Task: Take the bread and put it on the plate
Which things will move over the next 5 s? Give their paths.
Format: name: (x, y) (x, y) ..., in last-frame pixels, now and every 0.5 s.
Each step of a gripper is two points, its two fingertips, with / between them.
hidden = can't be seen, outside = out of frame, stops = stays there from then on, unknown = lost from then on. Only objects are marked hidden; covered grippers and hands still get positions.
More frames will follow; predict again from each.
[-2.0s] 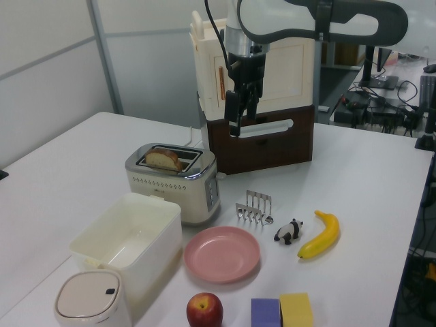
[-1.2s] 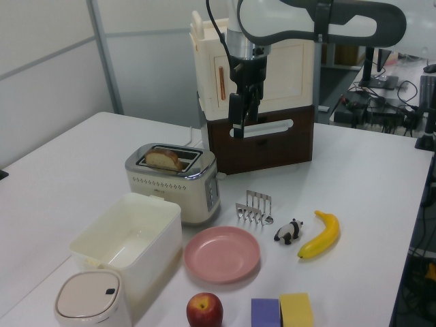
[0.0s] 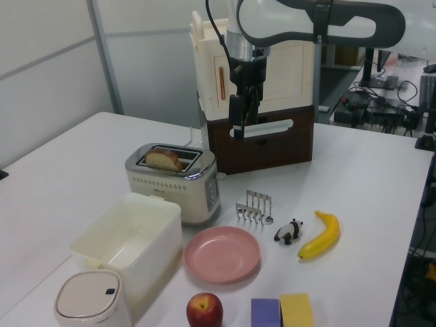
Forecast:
gripper: (252, 123)/(239, 138) (252, 122)/(239, 138) (252, 123)/(239, 138) (253, 124)/(240, 140) (253, 125)/(240, 141) (253, 127)/(241, 142) (253, 129)/(241, 144) (223, 119)/(210, 136) (211, 126)/(197, 144) (210, 126)/(196, 143) (206, 124)/(192, 141)

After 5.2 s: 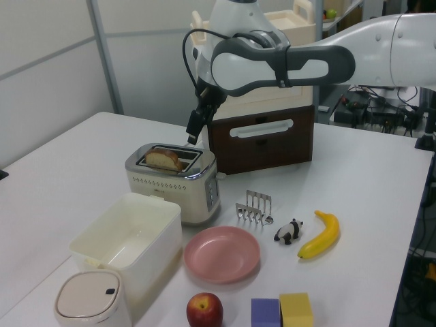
slice of bread: (165, 171) (165, 171) (165, 171) (165, 171) (165, 171) (165, 171) (165, 171) (165, 171) (165, 170) (167, 168) (168, 162)
gripper: (206, 125)/(192, 142) (203, 129)/(189, 146) (197, 125)/(183, 143) (194, 134)/(179, 152) (187, 132)/(173, 150) (185, 135)/(172, 153) (184, 140)/(171, 159) (181, 142)/(168, 161) (181, 145)/(170, 163) (176, 154)/(175, 157) (174, 149)/(173, 151)

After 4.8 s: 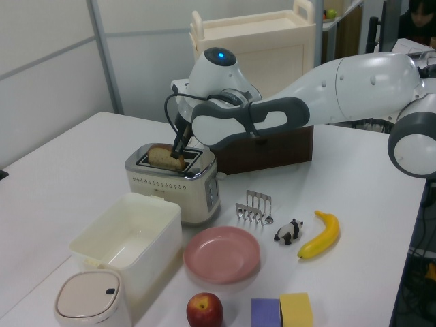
slice of bread: (167, 168) (169, 155) (206, 155) (223, 163) (225, 196) (211, 207) (210, 210) (213, 210) (219, 223) (224, 258) (224, 258)
gripper: (176, 154)/(175, 156) (179, 143)/(178, 145) (209, 135)/(209, 137) (227, 142)/(228, 144) (227, 173)/(227, 175) (213, 186)/(213, 188) (209, 192)/(209, 194) (214, 191)/(215, 193) (215, 188)/(216, 197) (215, 180)/(216, 202) (214, 171)/(213, 194)

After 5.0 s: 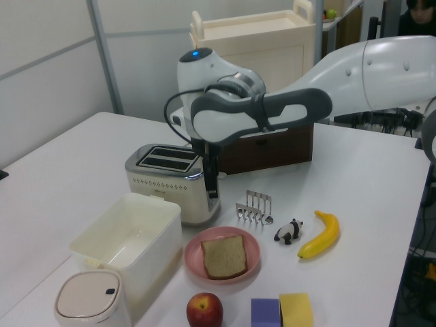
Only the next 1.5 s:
gripper: (214, 174)/(214, 196) (235, 130)/(224, 150) (254, 114)/(234, 130) (259, 107)/(238, 121)

